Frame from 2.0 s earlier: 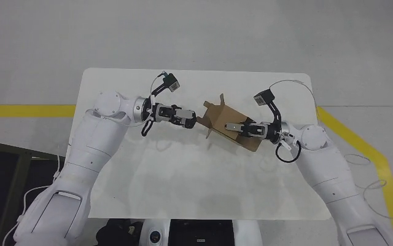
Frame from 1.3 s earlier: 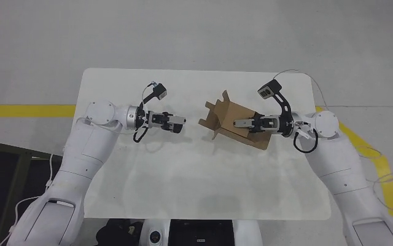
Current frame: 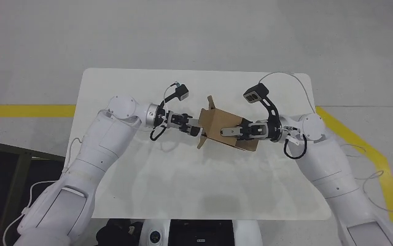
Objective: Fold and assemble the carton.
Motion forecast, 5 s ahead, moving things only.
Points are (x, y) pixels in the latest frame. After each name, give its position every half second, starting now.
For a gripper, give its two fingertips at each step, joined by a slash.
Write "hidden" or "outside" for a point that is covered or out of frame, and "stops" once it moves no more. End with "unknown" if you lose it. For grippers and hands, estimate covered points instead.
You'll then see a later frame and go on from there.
brown cardboard carton: (226, 127) (226, 127) (225, 127) (230, 123) (235, 125) (237, 129) stops
left gripper: (204, 125)/(199, 132) (205, 126)/(200, 133) (205, 126)/(200, 134) (203, 126)/(198, 134) (198, 121)/(191, 119) (194, 117)/(186, 105) (194, 117)/(185, 103) (194, 119)/(184, 99) (194, 125)/(186, 97) (193, 131)/(188, 95) (198, 148)/(197, 110)
right gripper: (220, 132)/(222, 134) (220, 130)/(222, 133) (220, 130)/(222, 133) (225, 124)/(227, 128) (231, 124)/(232, 128) (233, 129)/(234, 132) stops

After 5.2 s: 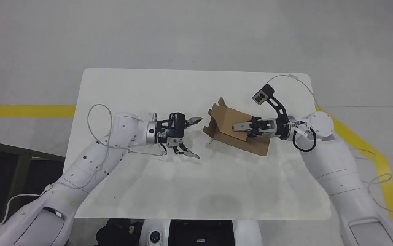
brown cardboard carton: (236, 129) (233, 132) stops
left gripper: (200, 158)/(202, 119) (203, 164)/(208, 124) (205, 164)/(208, 126) (210, 159)/(209, 127) (214, 153)/(209, 127) (213, 153)/(212, 127) (212, 148)/(212, 127) (211, 142)/(209, 126) (211, 136)/(207, 121) (210, 139)/(205, 125) (211, 137)/(207, 120)
right gripper: (232, 127)/(233, 130) (227, 131)/(228, 134) (223, 133)/(225, 137) stops

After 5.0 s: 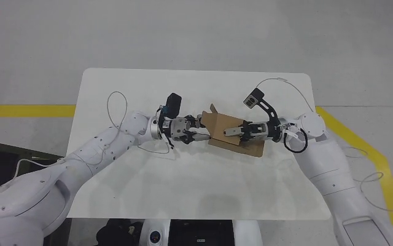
brown cardboard carton: (231, 133) (230, 140) (220, 148) (219, 147) (222, 144) (222, 143) (221, 144) (222, 143) (223, 142) (225, 140) (227, 138)
left gripper: (211, 137)/(207, 120) (194, 127)/(189, 98) (197, 121)/(190, 93) (203, 127)/(197, 98) (206, 134)/(201, 105) (208, 136)/(205, 107) (208, 139)/(207, 109) (207, 139)/(207, 108) (206, 137)/(205, 106) (204, 136)/(203, 104) (200, 132)/(196, 100)
right gripper: (223, 132)/(225, 135) (222, 141)/(224, 143) (212, 151)/(214, 153) (211, 151)/(213, 153) (214, 145)/(216, 148) (214, 145)/(216, 148) (213, 146)/(215, 149) (213, 145)/(216, 147) (215, 143)/(217, 145) (216, 141)/(219, 143) (218, 138)/(221, 141)

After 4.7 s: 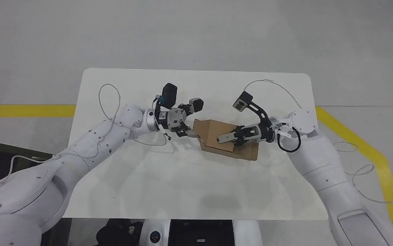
left gripper: (203, 135)/(202, 103) (200, 132)/(195, 100) (202, 138)/(201, 105) (205, 135)/(204, 103) (199, 128)/(195, 96) (194, 124)/(188, 91) (198, 125)/(192, 92) (200, 124)/(192, 92) (203, 128)/(197, 96) (206, 132)/(202, 99) (208, 131)/(205, 98)
right gripper: (217, 140)/(219, 142) (219, 137)/(221, 140) (217, 136)/(219, 138) (215, 136)/(218, 138) (218, 136)/(220, 138) (218, 138)/(220, 141) (216, 139)/(218, 141) (217, 136)/(219, 139) (217, 134)/(220, 137) stops

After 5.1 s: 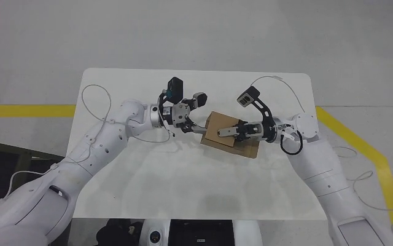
brown cardboard carton: (229, 134) (228, 135) (234, 141) (224, 147) (220, 146) (228, 148) (223, 143) (217, 141) (217, 141) (219, 140) (221, 138)
left gripper: (208, 131)/(206, 98) (209, 130)/(207, 97) (200, 131)/(195, 97) (192, 154)/(195, 116) (196, 156)/(197, 119) (204, 161)/(204, 123) (204, 159)/(203, 121) (203, 154)/(200, 117) (206, 160)/(203, 124) (205, 158)/(203, 122) (202, 154)/(202, 118)
right gripper: (217, 133)/(219, 136) (217, 134)/(219, 137) (221, 140)/(223, 143) (209, 147)/(212, 149) (208, 142)/(212, 146) (219, 142)/(222, 148) (217, 130)/(220, 138) (214, 128)/(218, 137) (225, 124)/(227, 134) (232, 125)/(233, 135) (239, 127)/(239, 136)

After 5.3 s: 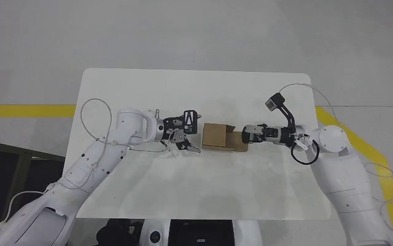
left gripper: (201, 152)/(201, 116) (205, 150)/(206, 115) (210, 149)/(210, 114) (211, 149)/(213, 115) (212, 149)/(215, 117) (213, 149)/(216, 118) (213, 150)/(217, 119) stops
right gripper: (244, 129)/(242, 137) (240, 140)/(240, 147) (236, 151)/(237, 157) (231, 150)/(233, 155) (226, 145)/(228, 151) (221, 141)/(223, 146) (220, 139)/(222, 144) (238, 130)/(239, 133) (232, 130)/(234, 132) (228, 135)/(230, 137) (225, 137)/(227, 138)

